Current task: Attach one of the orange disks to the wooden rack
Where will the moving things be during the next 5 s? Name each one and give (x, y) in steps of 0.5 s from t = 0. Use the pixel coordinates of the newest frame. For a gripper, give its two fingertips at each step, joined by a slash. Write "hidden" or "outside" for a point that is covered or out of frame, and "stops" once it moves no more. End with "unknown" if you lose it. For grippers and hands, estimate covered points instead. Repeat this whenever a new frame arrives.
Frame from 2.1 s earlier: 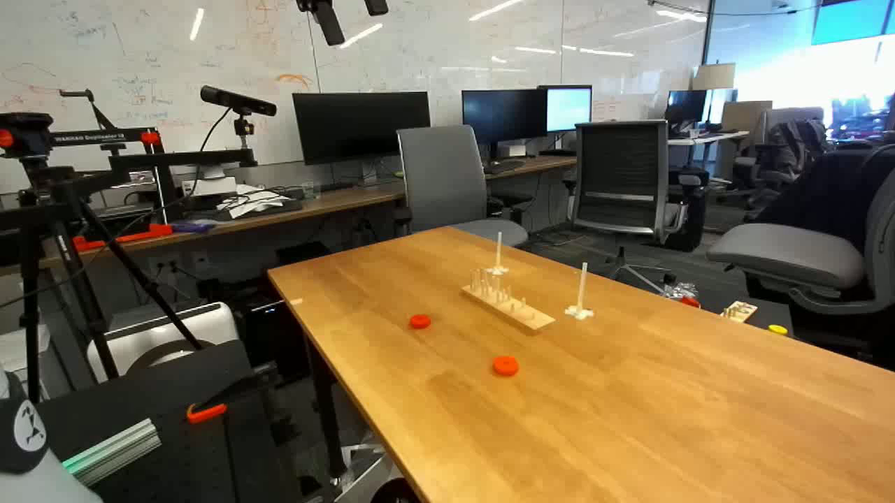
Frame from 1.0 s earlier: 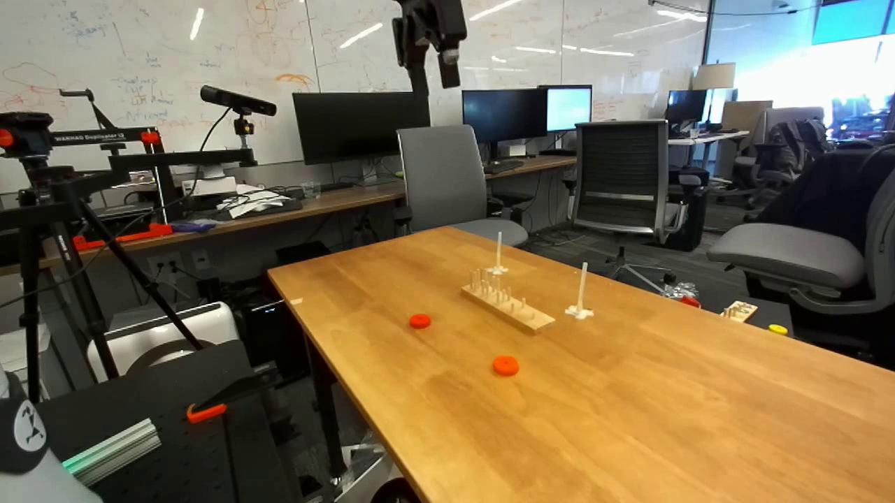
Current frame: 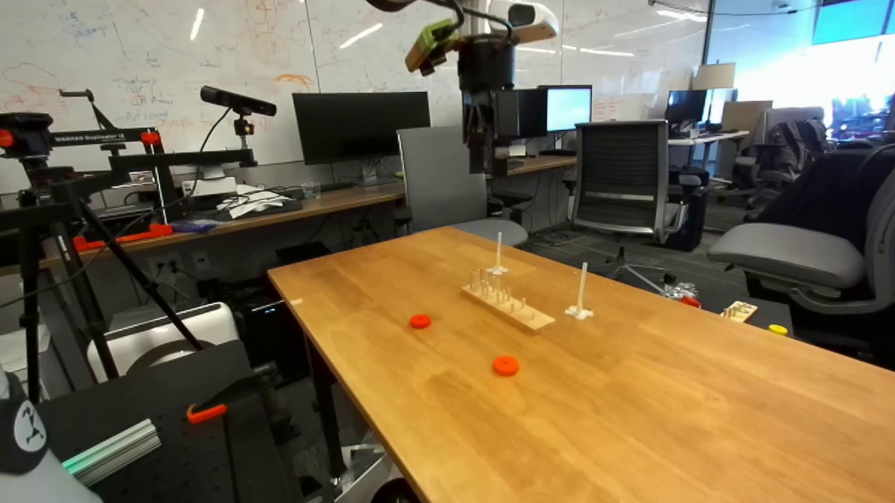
gripper: (500, 175)/(478, 172) (547, 274)/(526, 259) (550, 291)/(529, 274) (545, 330)/(525, 309) (527, 371)/(511, 344) (527, 385)/(509, 354) (525, 389)/(509, 356) (524, 393)/(507, 357) (516, 393)/(498, 355) (507, 375)/(496, 355) (509, 373)/(500, 355)

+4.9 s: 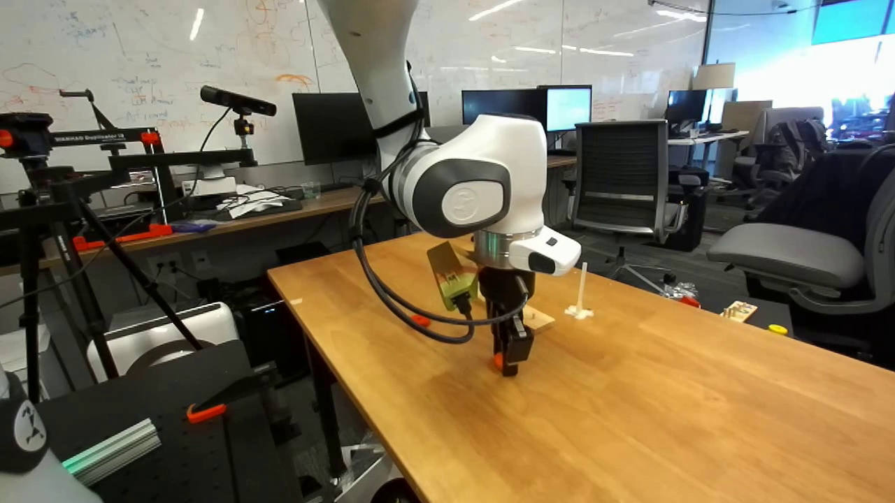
orange disk: (506, 362) (507, 340) (494, 293) (497, 273) (508, 282) (513, 299) (512, 300) (507, 299) (503, 301) stops
gripper: (509, 372)/(500, 355) (510, 353)/(501, 337) (495, 304)/(490, 291) (499, 278)/(495, 268) (510, 289)/(508, 281) (515, 308)/(513, 299) (513, 308)/(511, 299) (507, 307)/(505, 299) (504, 308)/(501, 299) (511, 308)/(505, 292) (530, 301)/(517, 288)

